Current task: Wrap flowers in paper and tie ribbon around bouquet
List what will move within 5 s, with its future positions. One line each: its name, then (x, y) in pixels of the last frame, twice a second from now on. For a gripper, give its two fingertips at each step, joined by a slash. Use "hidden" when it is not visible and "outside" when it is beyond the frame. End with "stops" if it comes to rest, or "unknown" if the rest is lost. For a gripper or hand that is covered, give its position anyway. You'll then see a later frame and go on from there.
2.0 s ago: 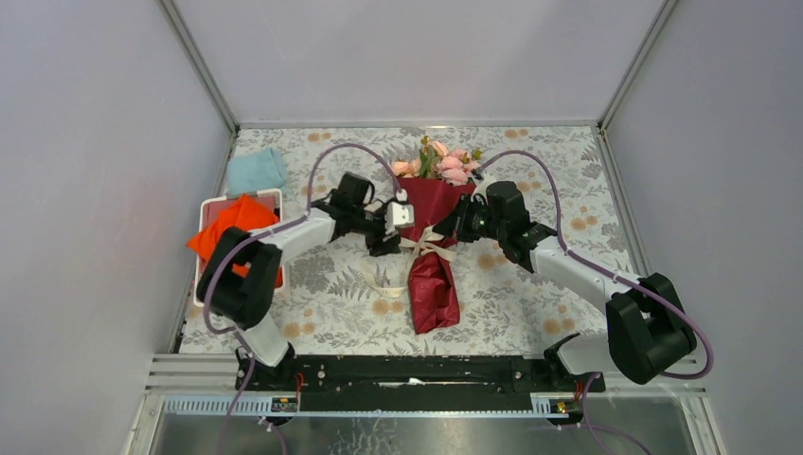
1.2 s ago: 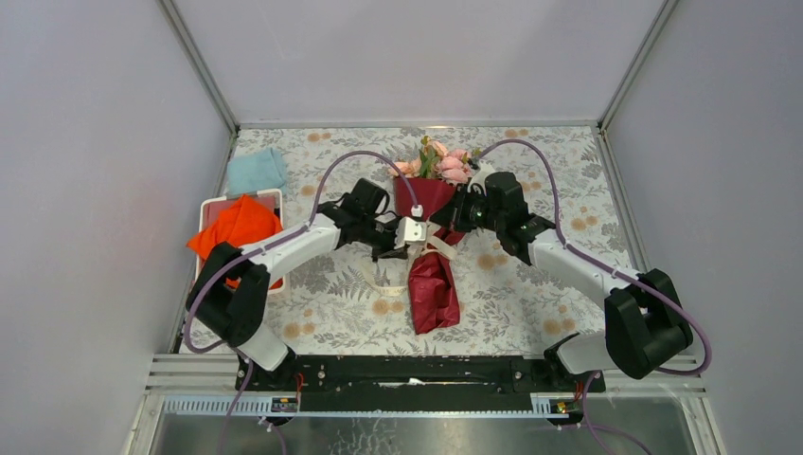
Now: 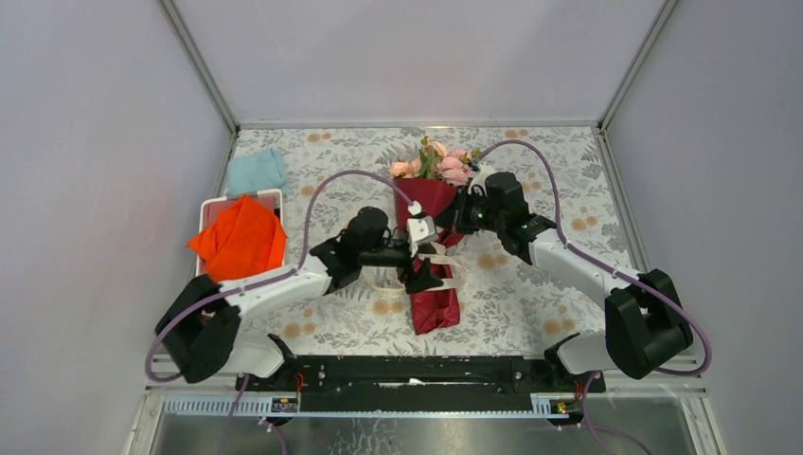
robot's left gripper: (437, 253)/(445, 283) (370, 225)/(384, 242) (363, 219)/(372, 231) (418, 259)/(418, 271) (420, 254)/(420, 268) (423, 259)/(423, 259) (427, 255)/(427, 255) (428, 253)/(428, 253) (426, 249)/(426, 249) (426, 247)/(426, 247) (423, 239)/(426, 249)
robot's right gripper: (433, 220)/(433, 220) (392, 245)/(396, 243) (380, 275)/(397, 249) (423, 249)/(432, 244) (426, 249)/(426, 249) (423, 244)/(425, 243) (436, 222)/(438, 221) (426, 244)/(426, 243) (424, 253)/(428, 251) (422, 254)/(424, 253) (426, 245)/(426, 245)

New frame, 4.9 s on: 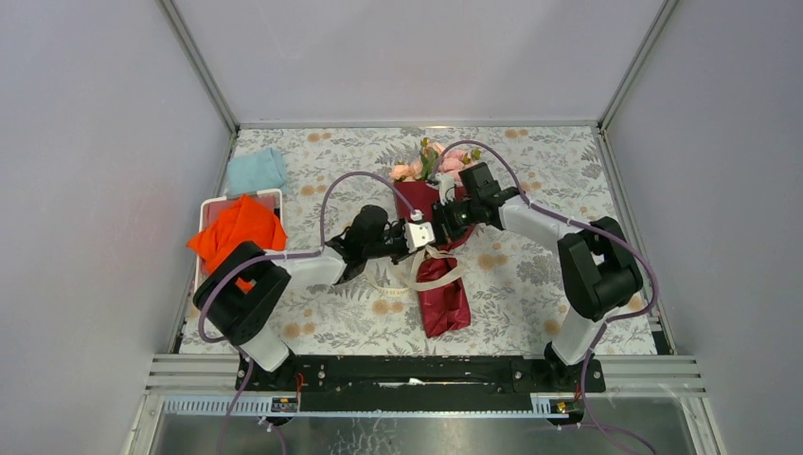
robot's left gripper: (424, 240)/(427, 248) (417, 244)/(416, 255) (430, 234)/(426, 251) (435, 234)/(432, 245) (434, 241)/(434, 241) (434, 240)/(434, 240) (434, 237)/(434, 237) (433, 238)/(433, 238) (424, 236)/(419, 258) (409, 240)/(417, 268) (411, 260)/(411, 260)
robot's right gripper: (425, 246)/(425, 246) (429, 246)/(429, 246) (431, 248)/(431, 248) (430, 249)/(433, 247) (432, 246)/(436, 243) (426, 252)/(432, 249) (431, 246)/(431, 246) (435, 244)/(435, 244) (442, 241)/(442, 241) stops

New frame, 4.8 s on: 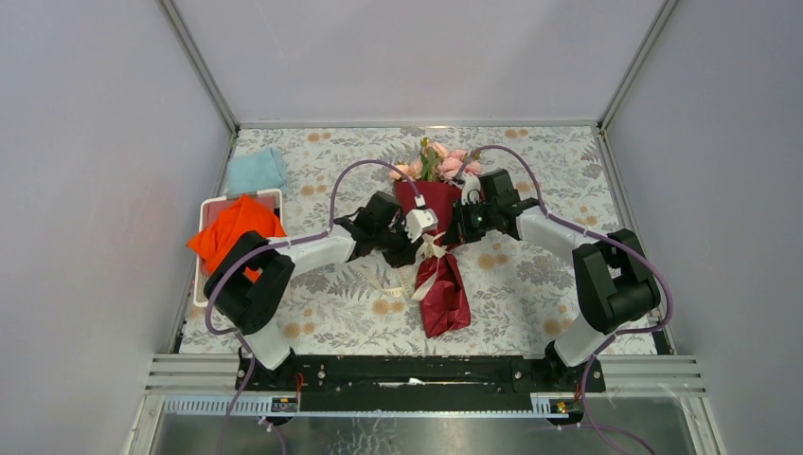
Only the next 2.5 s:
robot's left gripper: (413, 256)/(417, 264) (394, 250)/(394, 250) (375, 242)/(375, 242) (373, 239)/(373, 239) (380, 248)/(380, 248) (376, 228)/(380, 265)
robot's right gripper: (442, 243)/(442, 243) (454, 253)/(454, 253) (478, 266)/(478, 266) (484, 269)/(484, 269) (484, 268)/(488, 269) (493, 234)/(521, 241)

